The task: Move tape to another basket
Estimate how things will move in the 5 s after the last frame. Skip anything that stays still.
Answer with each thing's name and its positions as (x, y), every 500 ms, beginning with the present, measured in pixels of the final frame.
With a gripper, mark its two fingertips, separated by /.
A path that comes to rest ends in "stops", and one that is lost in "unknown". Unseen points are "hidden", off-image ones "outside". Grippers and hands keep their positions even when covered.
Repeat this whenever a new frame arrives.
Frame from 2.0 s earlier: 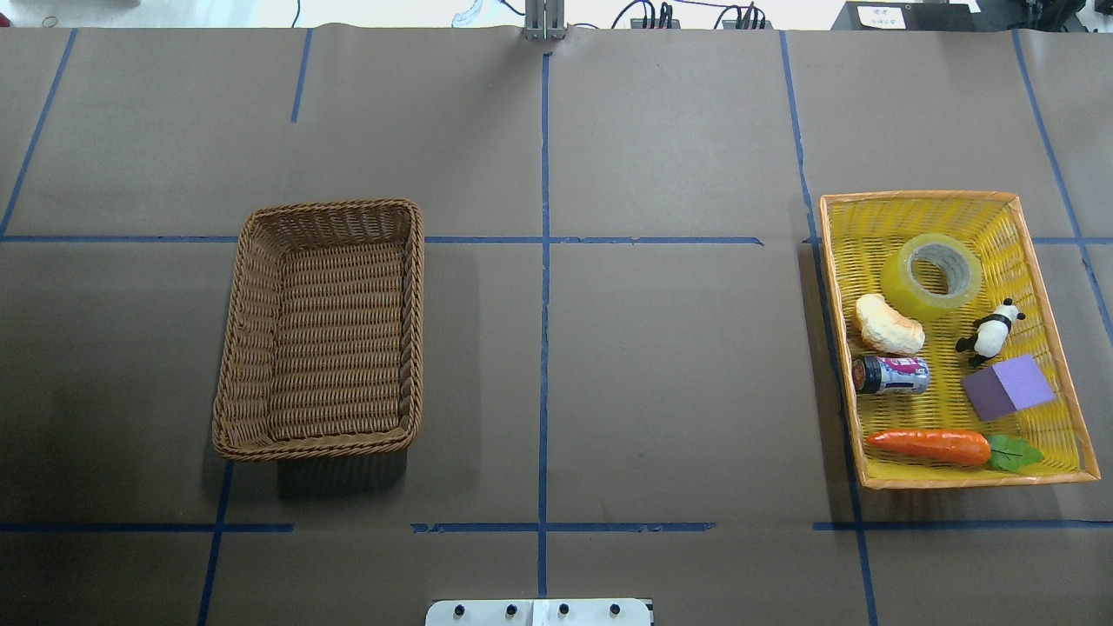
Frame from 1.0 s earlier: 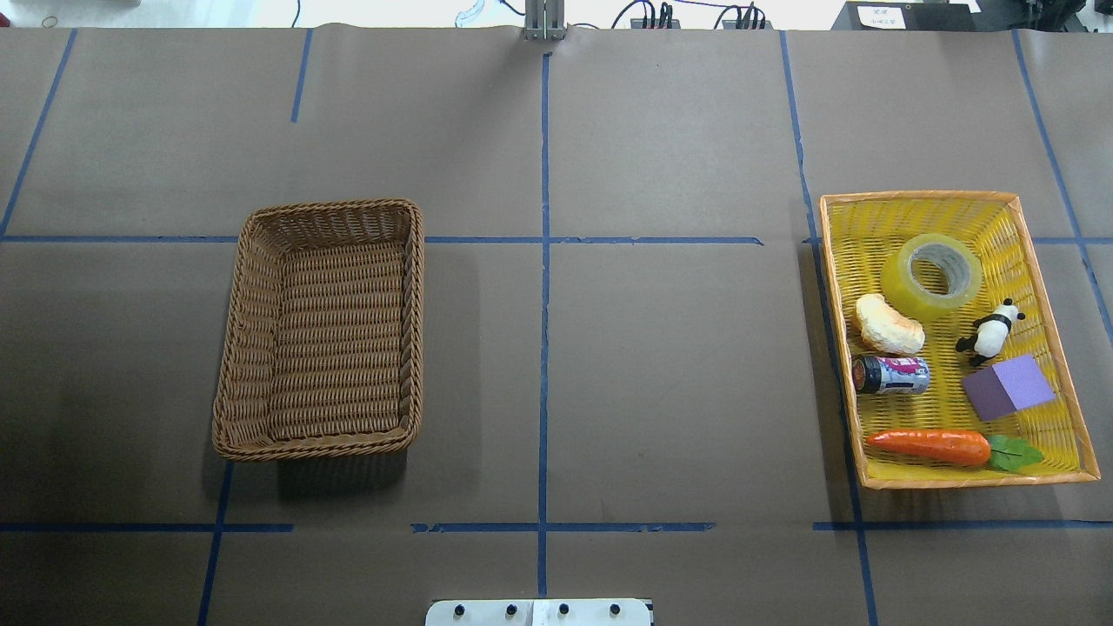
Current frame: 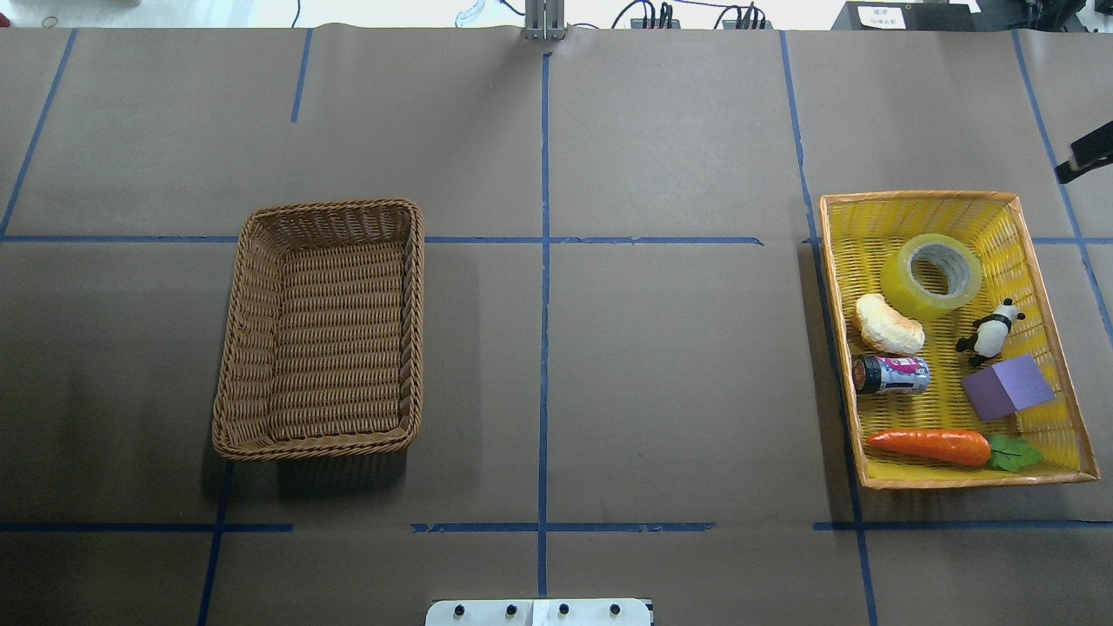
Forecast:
yellow tape roll: (932, 277) (932, 277) (932, 277) (932, 277) (931, 277) (927, 268) (931, 236) (911, 187) (829, 165) (695, 199) (620, 258)
robot's left gripper: outside outside outside outside outside outside outside outside (45, 143)/(104, 133) (158, 157)/(203, 128) (242, 197)/(266, 142)
robot's right gripper: (1057, 178)/outside (965, 207)/(1023, 199) (935, 240)/(991, 228) (933, 261)/(988, 250) (933, 269)/(983, 259) (947, 268)/(959, 265) (954, 238)/(966, 236) (932, 196)/(944, 199) (846, 181)/(858, 187) (707, 221)/(716, 230) (632, 279)/(639, 290)

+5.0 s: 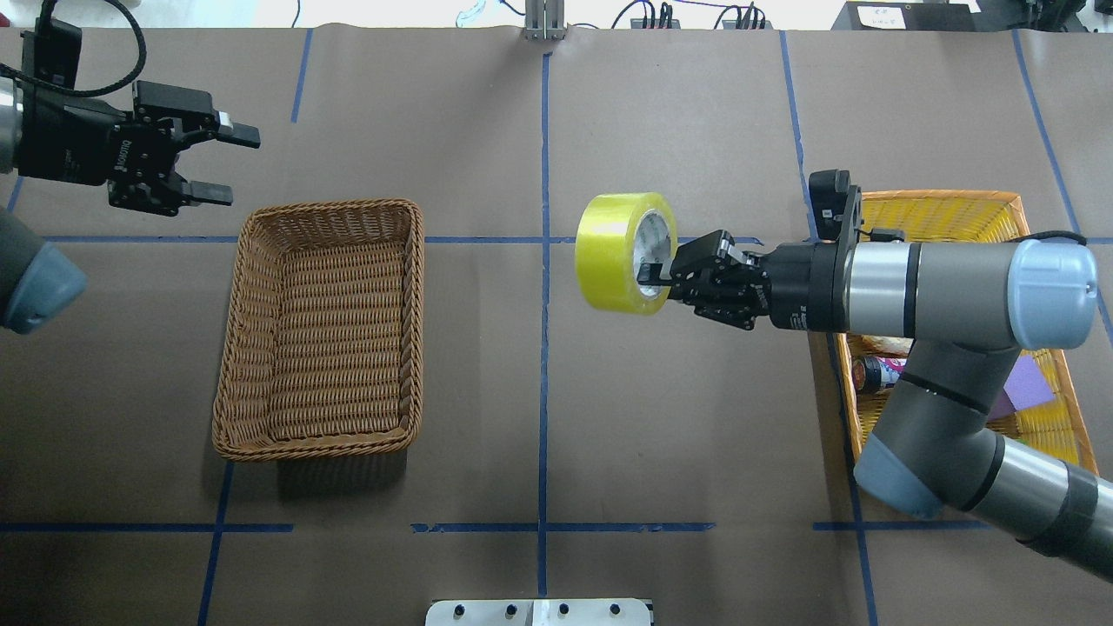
yellow tape roll: (626, 254) (546, 308) (511, 353) (496, 359) (485, 361) (486, 356) (483, 357) (483, 351) (468, 332) (420, 307) (372, 282)
robot's left gripper: (236, 195)/(261, 143) (357, 242)/(355, 154) (408, 262)/(396, 159) (430, 279)/(420, 175) (452, 307)/(445, 204) (464, 327)/(458, 225) (477, 336)/(473, 234) (481, 333)/(478, 240) (493, 301)/(492, 277) (465, 288)/(465, 264) (378, 241)/(382, 220)
robot's right gripper: (637, 275)/(644, 286) (556, 333)/(563, 344) (529, 374)/(537, 384) (511, 388)/(519, 398) (505, 383)/(513, 393) (505, 374)/(513, 384) (502, 379)/(510, 389) (499, 381)/(507, 392) (495, 365)/(525, 404) (502, 346)/(535, 392) (552, 256)/(591, 304)

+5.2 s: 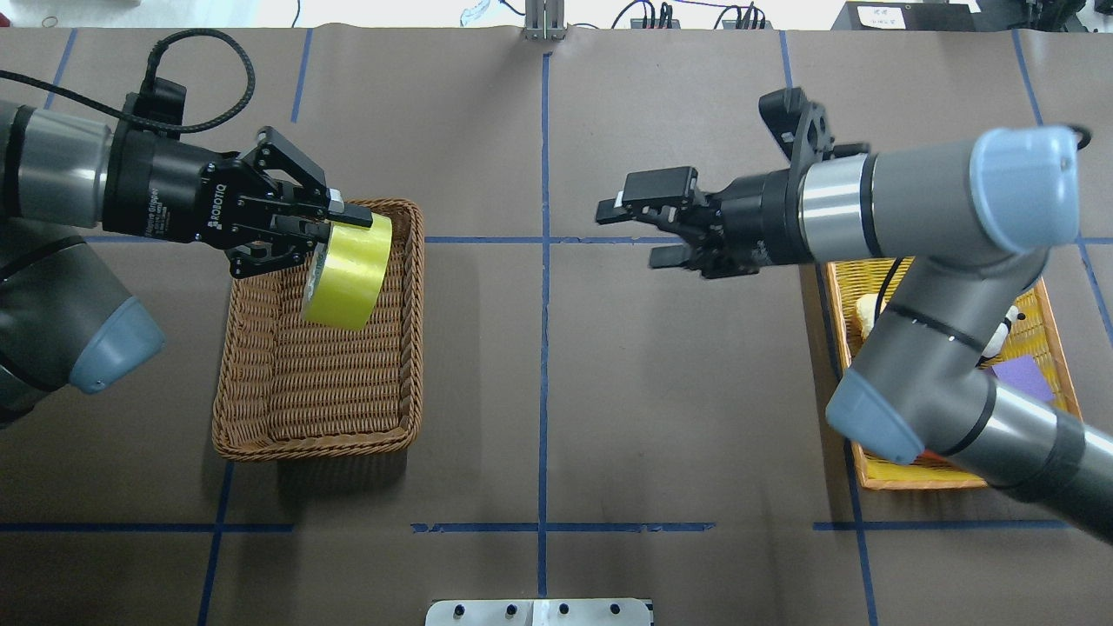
yellow tape roll: (348, 270) (326, 274) (319, 305) (321, 321) (325, 330) stops
robot's left gripper: (365, 240)/(372, 222) (352, 249)/(363, 238) (342, 286)/(355, 280) (342, 313)/(357, 309) (330, 319)/(360, 315) (256, 291)/(325, 286) (69, 226)/(140, 234) outside outside outside outside
robot's right gripper: (596, 218)/(643, 260) (693, 205)/(757, 219) (804, 201)/(873, 191) (862, 194)/(932, 179) (879, 184)/(949, 171) (944, 177)/(1015, 157) outside outside outside outside outside

